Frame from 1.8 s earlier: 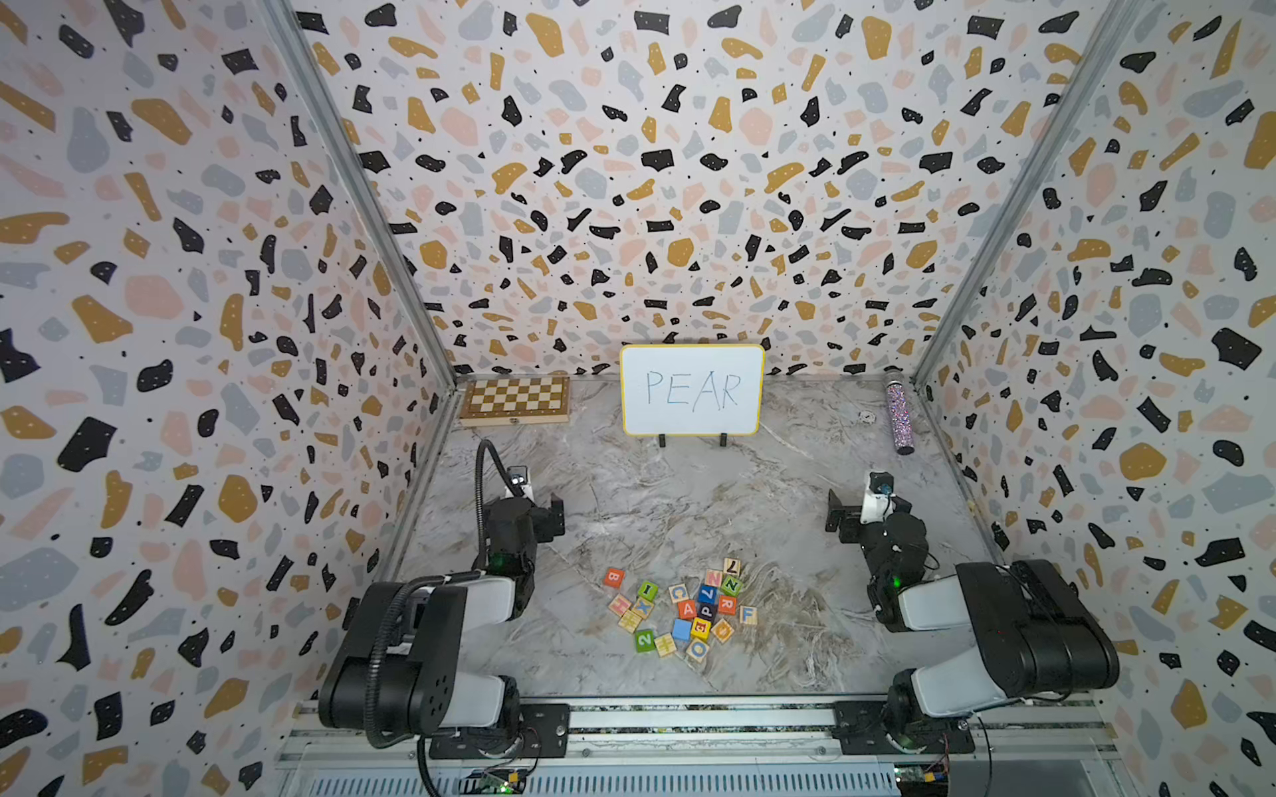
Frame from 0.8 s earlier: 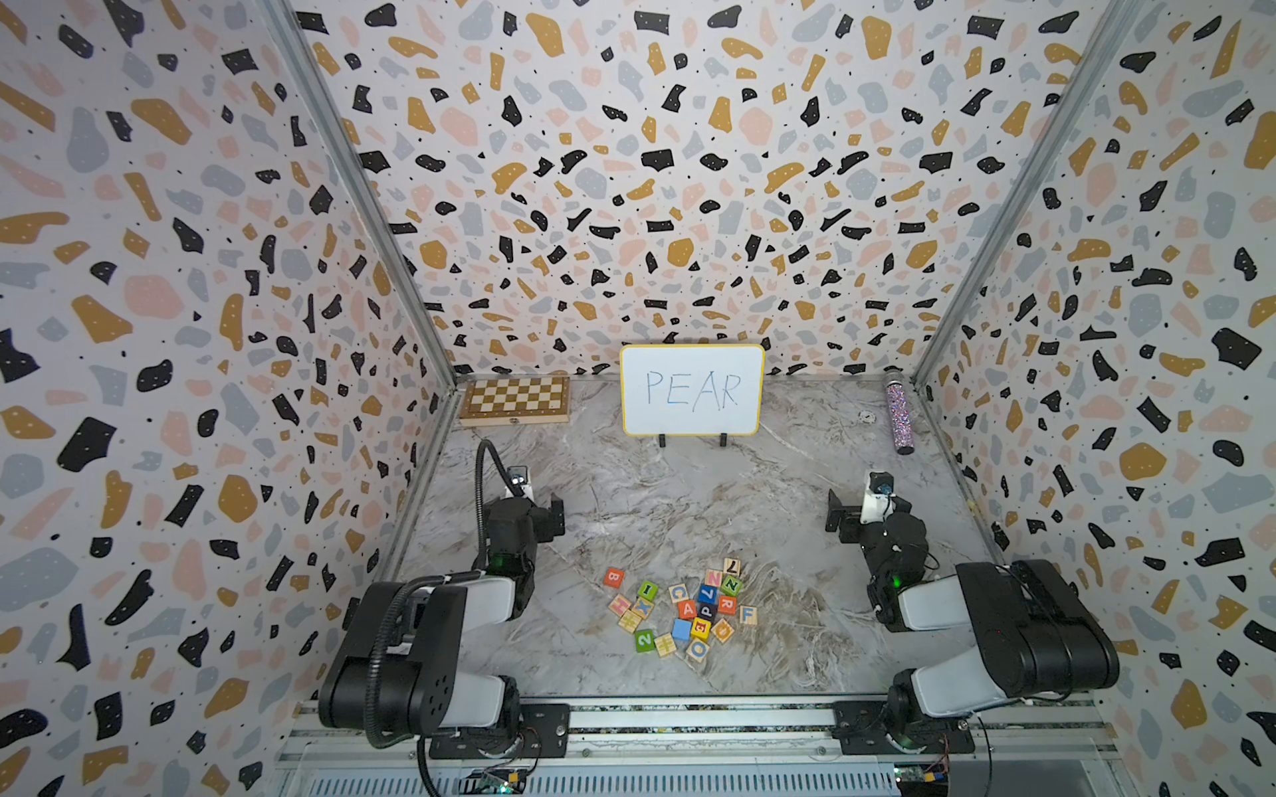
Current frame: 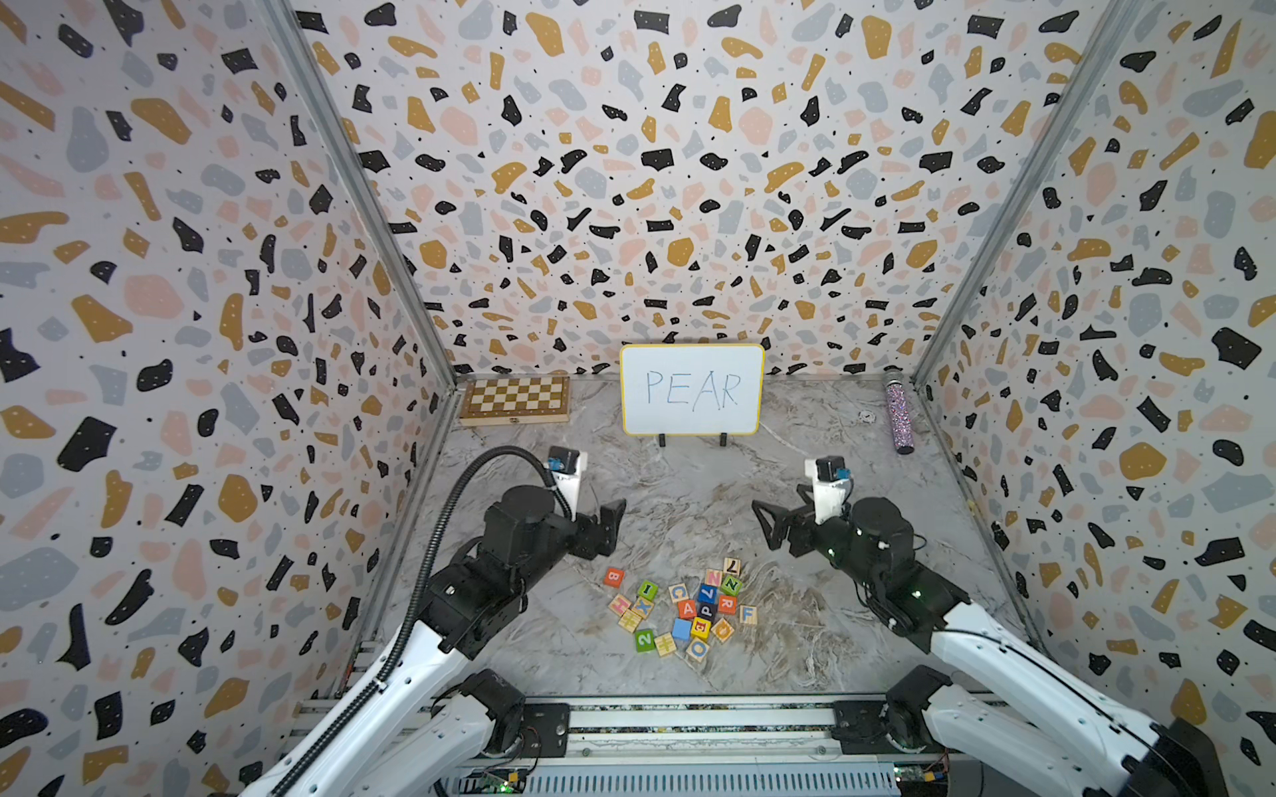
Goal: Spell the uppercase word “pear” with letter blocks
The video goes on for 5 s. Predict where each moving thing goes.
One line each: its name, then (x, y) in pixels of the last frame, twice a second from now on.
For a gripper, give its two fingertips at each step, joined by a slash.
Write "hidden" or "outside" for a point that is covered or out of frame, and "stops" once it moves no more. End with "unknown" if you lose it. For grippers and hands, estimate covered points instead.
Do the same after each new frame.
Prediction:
robot's left gripper: (573, 489)/(622, 502) (614, 572)/(649, 595) (653, 580)/(685, 604) (677, 586)/(711, 612) (686, 589)/(720, 615) (695, 594)/(727, 620) (700, 600)/(726, 620) (698, 602)/(719, 618) (698, 603)/(714, 614) (694, 597)/(705, 607) (662, 545)/(669, 558)
robot's right gripper: (757, 501)/(800, 488) (775, 560)/(801, 550) (765, 584)/(789, 569) (758, 600)/(779, 578) (743, 630)/(770, 583) (750, 620)/(778, 576) (750, 618)/(778, 575) (750, 618)/(778, 575) (750, 618)/(778, 575) (750, 616)/(779, 574) (746, 601)/(780, 566)

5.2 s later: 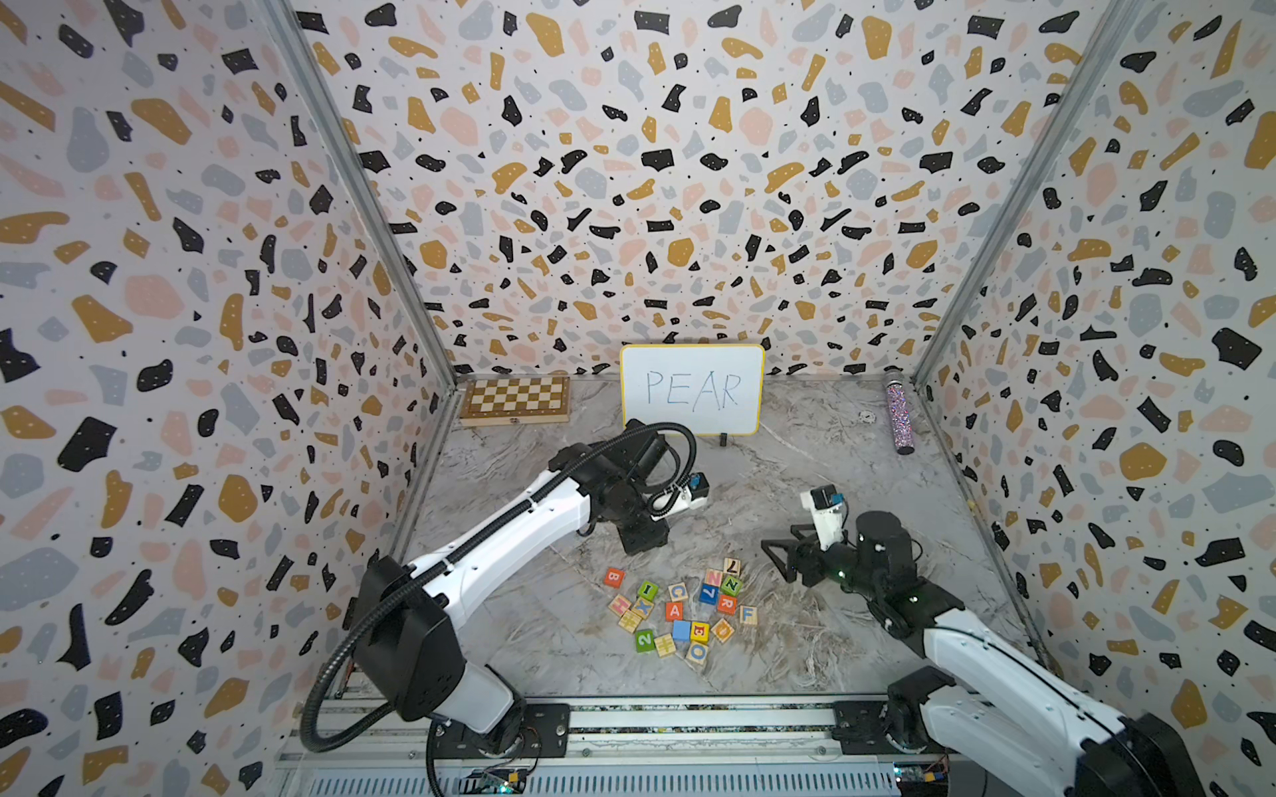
robot's left gripper: (657, 529)/(663, 542) (657, 516)/(658, 529) (650, 499)/(649, 511) (652, 498)/(651, 510) (650, 487)/(648, 513) (641, 438)/(650, 482) (599, 448)/(635, 474) (575, 490)/(619, 504) (610, 541)/(650, 570) (660, 589)/(681, 637) (675, 599)/(680, 652)
robot's right gripper: (760, 546)/(788, 531) (726, 537)/(751, 515) (712, 534)/(740, 510) (708, 543)/(738, 515) (706, 539)/(737, 511) (705, 530)/(738, 503) (695, 510)/(729, 486) (687, 536)/(718, 509) (716, 576)/(743, 551) (730, 641)/(750, 605) (732, 664)/(750, 625)

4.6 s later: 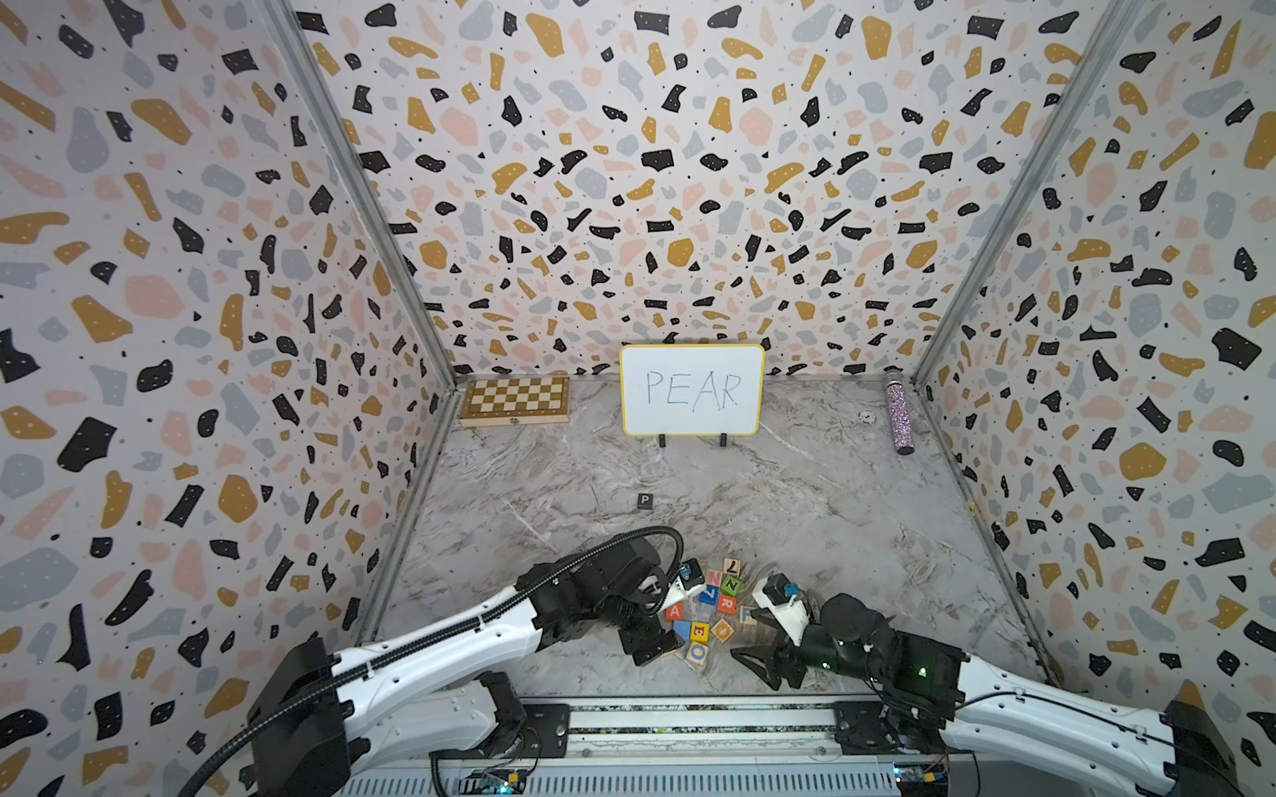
robot's left gripper: (663, 593)/(681, 643) (679, 601)/(681, 651) (694, 610)/(693, 643) (699, 611)/(698, 640) (700, 612)/(700, 642) (702, 612)/(703, 642) (701, 613)/(701, 640) (699, 615)/(700, 634) (701, 605)/(702, 635) (696, 618)/(697, 642) (700, 619)/(701, 635)

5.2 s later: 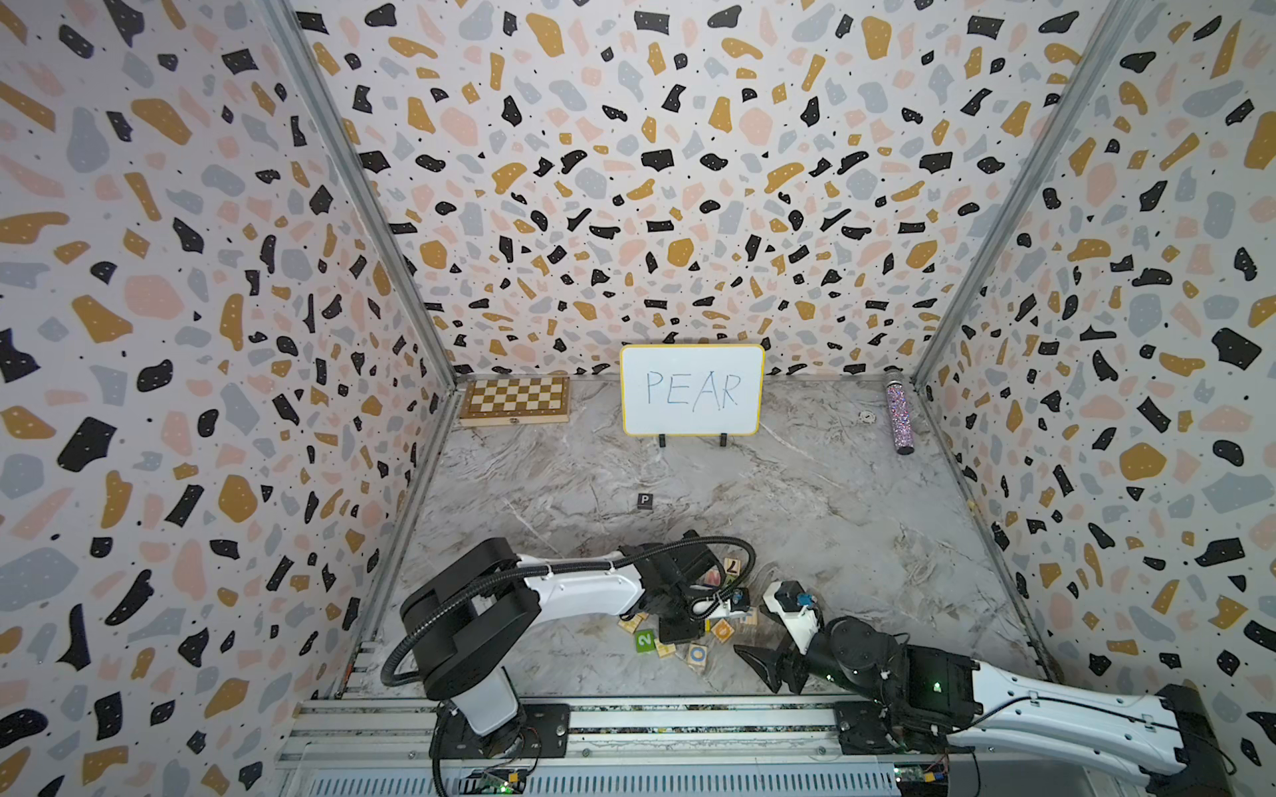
yellow letter E block: (700, 628) (701, 593) (705, 537) hidden hidden hidden hidden hidden hidden hidden hidden
robot's left gripper: (700, 619)/(701, 634) (704, 605)/(706, 621) (704, 524)/(710, 539) (691, 488)/(701, 496) (675, 492)/(688, 497) (668, 495)/(681, 498) stops
robot's right gripper: (735, 648)/(760, 611) (740, 627)/(770, 591) (749, 542)/(780, 524) (738, 518)/(771, 505) (727, 509)/(760, 495) (705, 520)/(735, 499) (711, 527)/(742, 506) stops

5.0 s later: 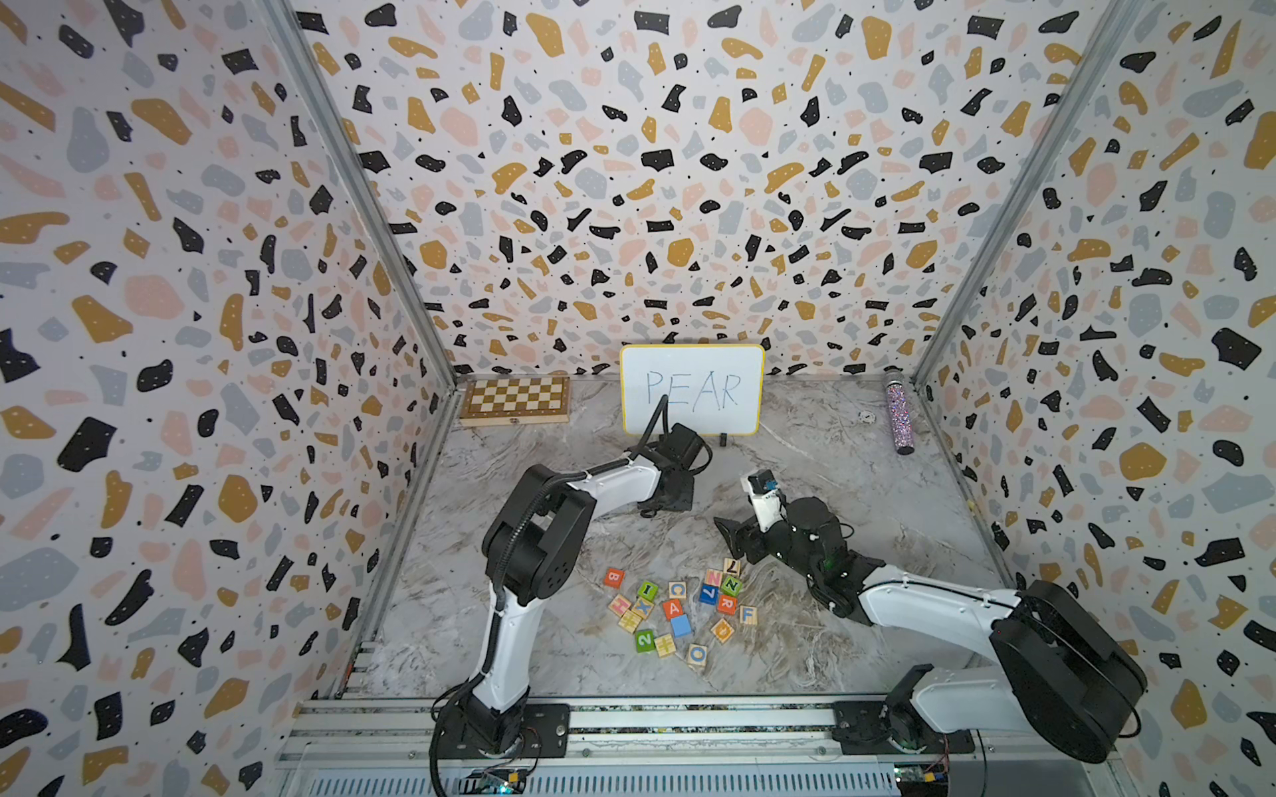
robot's left gripper: (664, 498)/(677, 499) (660, 498)/(679, 499) (661, 467)/(680, 468) (622, 470)/(650, 474) (579, 541)/(611, 547) (580, 588)/(611, 595) (592, 600)/(621, 612) stops
robot's right gripper: (716, 519)/(748, 499) (715, 520)/(749, 499) (718, 522)/(752, 500) (714, 524)/(748, 499) (690, 571)/(717, 545) (680, 616)/(703, 588) (664, 622)/(688, 596) (660, 617)/(682, 595) (666, 614)/(680, 600) (667, 604)/(679, 593) (662, 618)/(680, 598)

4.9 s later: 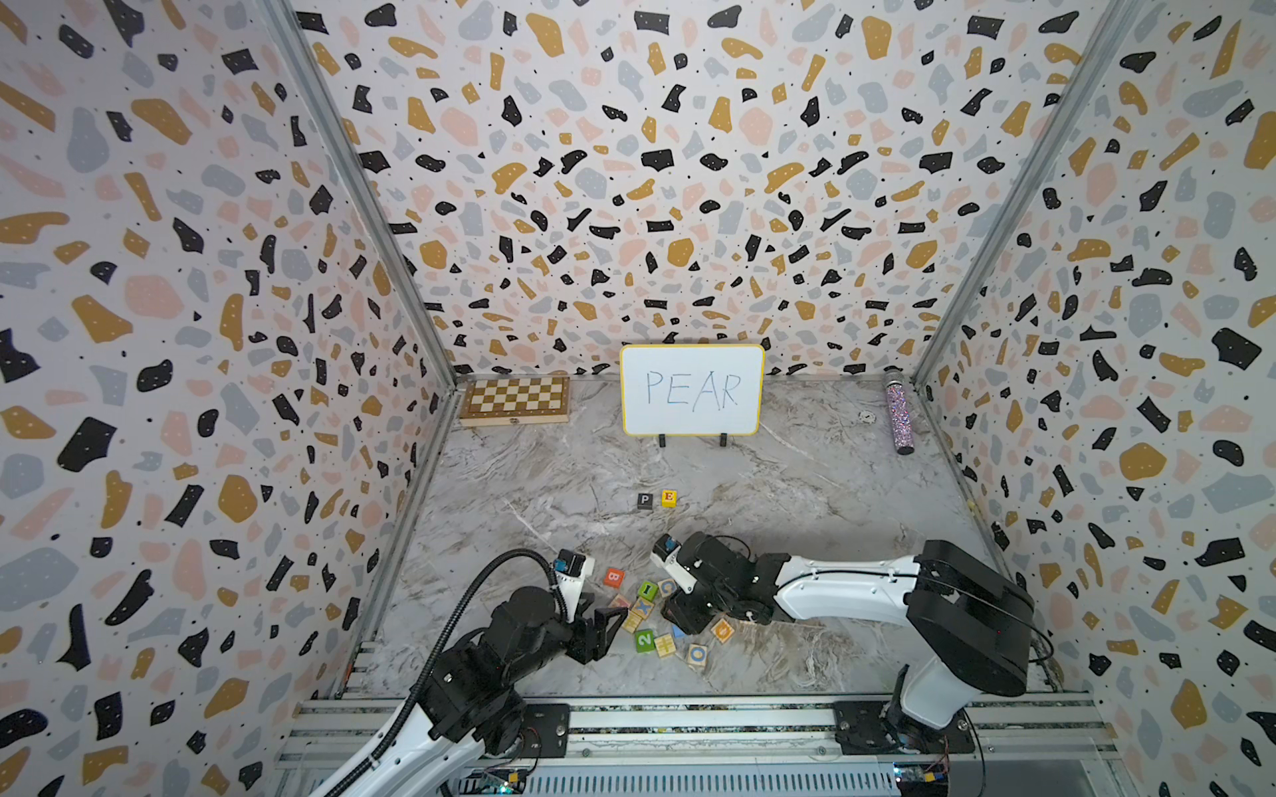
red-orange letter A block: hidden hidden hidden hidden (693, 555) (706, 509) (706, 492) hidden hidden hidden hidden
robot's left gripper: (596, 598)/(627, 612) (596, 598)/(627, 612) (595, 598)/(627, 613) (586, 580)/(628, 602) (583, 549)/(630, 574) (585, 478)/(635, 493) (603, 472)/(647, 480) (606, 487)/(650, 493) stops
robot's right gripper: (662, 615)/(680, 596) (663, 618)/(680, 601) (665, 613)/(675, 602) (667, 601)/(678, 590) (686, 557)/(696, 549) (695, 502)/(707, 498) (696, 494)/(708, 492) (690, 497)/(703, 495) stops

